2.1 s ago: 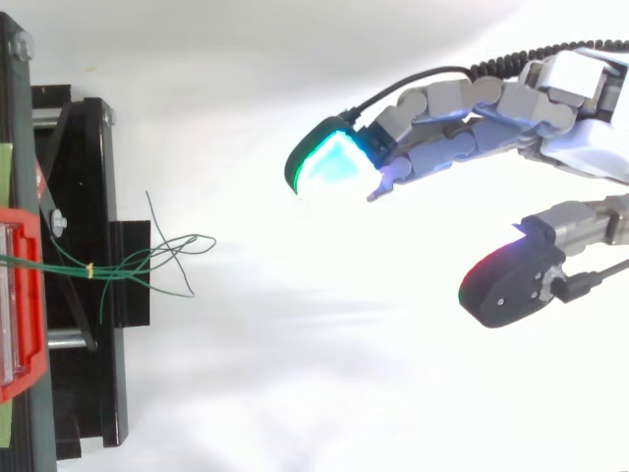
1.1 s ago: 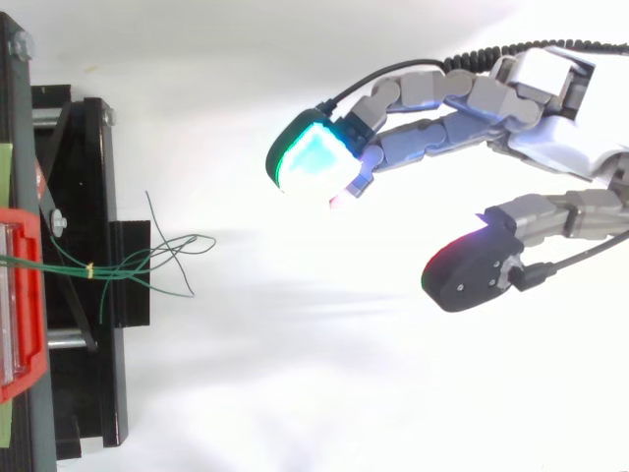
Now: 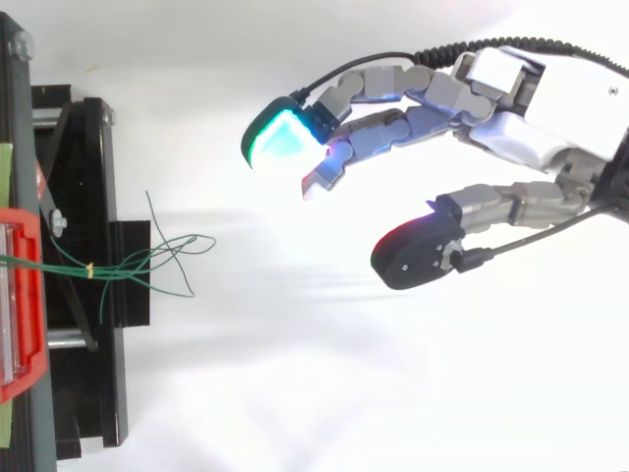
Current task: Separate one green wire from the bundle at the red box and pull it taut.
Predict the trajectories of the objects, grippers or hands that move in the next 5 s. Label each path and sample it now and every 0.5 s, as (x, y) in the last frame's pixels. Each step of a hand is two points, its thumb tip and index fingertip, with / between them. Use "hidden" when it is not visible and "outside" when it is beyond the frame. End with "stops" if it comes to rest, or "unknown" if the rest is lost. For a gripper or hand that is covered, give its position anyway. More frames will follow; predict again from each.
green wire bundle: (118, 266) (118, 266) (118, 266) (118, 266) (118, 266) (112, 274) (110, 286) (113, 278) (114, 279) (118, 290) (117, 302)
robot hand: (367, 246)/(265, 180) (323, 253)/(230, 179) (277, 259)/(194, 184) (229, 266)/(158, 195) (197, 278)/(135, 213) (167, 297)/(110, 232) (159, 335)/(103, 268) (161, 317)/(101, 251) (157, 318)/(99, 251) (154, 343)/(98, 275) (146, 363)/(99, 294)

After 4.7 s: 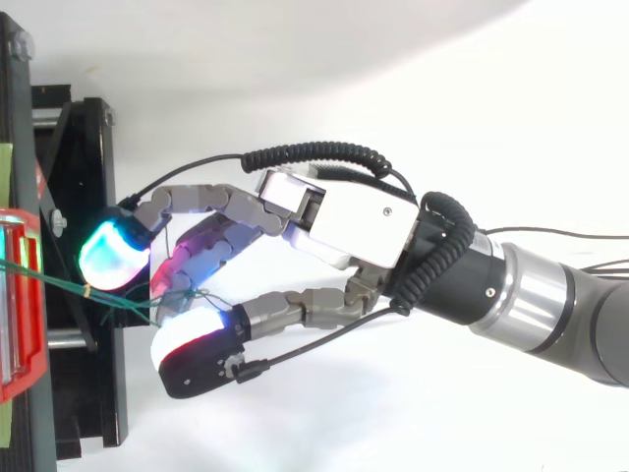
green wire bundle: (119, 297) (116, 306) (122, 307) (130, 313) (138, 319) (142, 323) (146, 327) (150, 331) (149, 326) (147, 322) (145, 317)
robot hand: (154, 354)/(101, 285) (141, 369)/(97, 300) (148, 373)/(115, 309) (134, 387)/(107, 323) (120, 402)/(99, 337) (120, 392)/(106, 346) (119, 383)/(114, 354) (119, 373)/(121, 363) (123, 377)/(120, 360) (126, 381)/(118, 356) (130, 384)/(117, 353)

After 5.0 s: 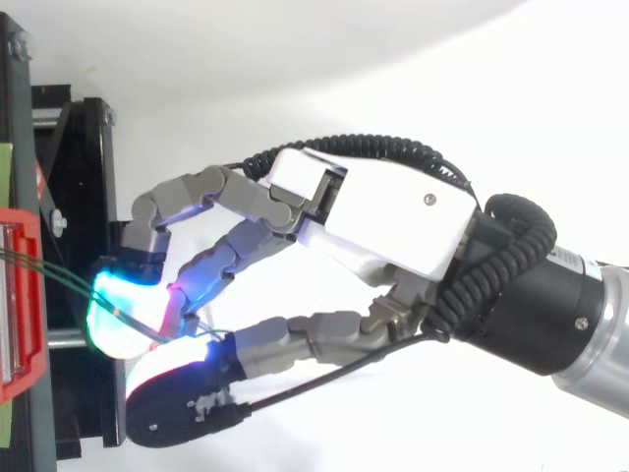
green wire bundle: (145, 317) (162, 298) (170, 276) (166, 274) (165, 273) (164, 262) (149, 271) (130, 275) (130, 275) (132, 276) (127, 274)
robot hand: (130, 384)/(117, 353) (128, 317)/(136, 326) (127, 308)/(139, 313) (133, 312)/(140, 304) (136, 310)/(140, 297) (127, 284)/(136, 287) (138, 294)/(135, 279) (140, 302)/(134, 280) (127, 291)/(125, 281) (127, 285)/(123, 273) (138, 284)/(127, 260)

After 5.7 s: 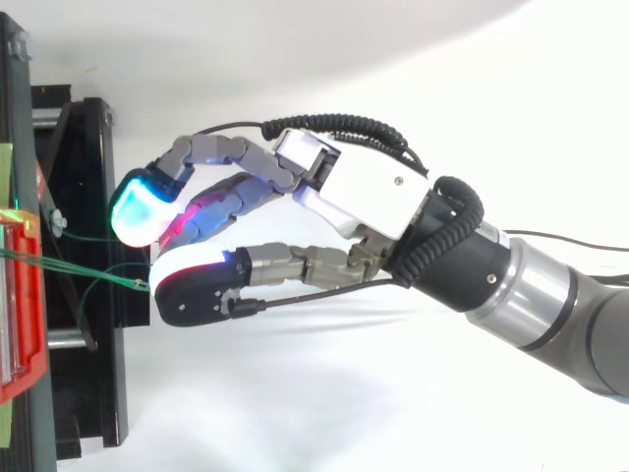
green wire bundle: (120, 271) (114, 282) (114, 266) (114, 264) (118, 279) (126, 307) (138, 312) (144, 309) (149, 324) (157, 349) (173, 366)
robot hand: (152, 282)/(133, 242) (142, 303)/(118, 256) (146, 258)/(124, 216) (150, 245)/(127, 208) (145, 276)/(119, 239) (131, 309)/(103, 267) (124, 327)/(99, 285) (124, 328)/(99, 291) (125, 363)/(101, 305) (127, 413)/(110, 343) (149, 429)/(139, 371)

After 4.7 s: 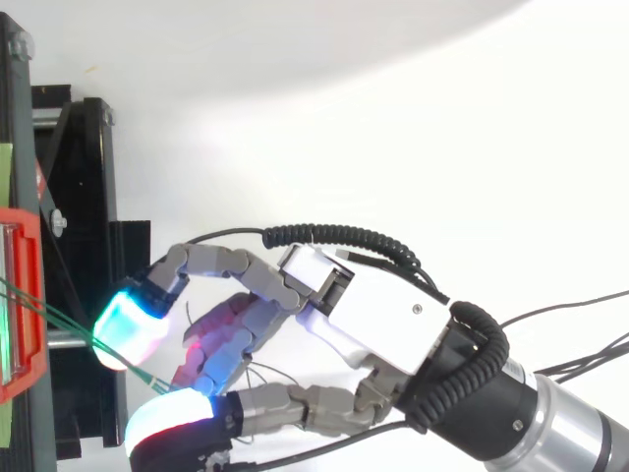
green wire bundle: (161, 363) (181, 368) (196, 360) (189, 373) (189, 384) (195, 384) (200, 379) (203, 374) (206, 363) (211, 354) (223, 351)
robot hand: (128, 438)/(115, 364) (163, 423)/(155, 377) (199, 398)/(187, 379) (171, 442)/(154, 402) (155, 464)/(136, 424) (162, 450)/(152, 436) (166, 439)/(164, 438) (165, 438)/(168, 437) (173, 424)/(178, 426) (185, 414)/(192, 417) (212, 414)/(221, 413)

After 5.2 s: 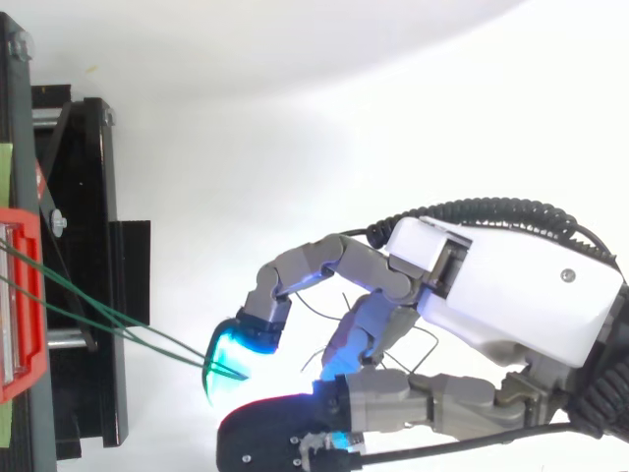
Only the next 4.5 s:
green wire bundle: (228, 350) (252, 336) (259, 340) (261, 354) (262, 369) (254, 378) (259, 363) (253, 373) (247, 388) (236, 389)
robot hand: (222, 414)/(232, 412) (289, 383)/(286, 383) (304, 392)/(290, 376) (293, 431)/(269, 397) (282, 470)/(248, 419) (258, 457)/(242, 429) (258, 409)/(251, 433) (280, 470)/(251, 433) (248, 448)/(244, 436) (246, 452)/(240, 442)

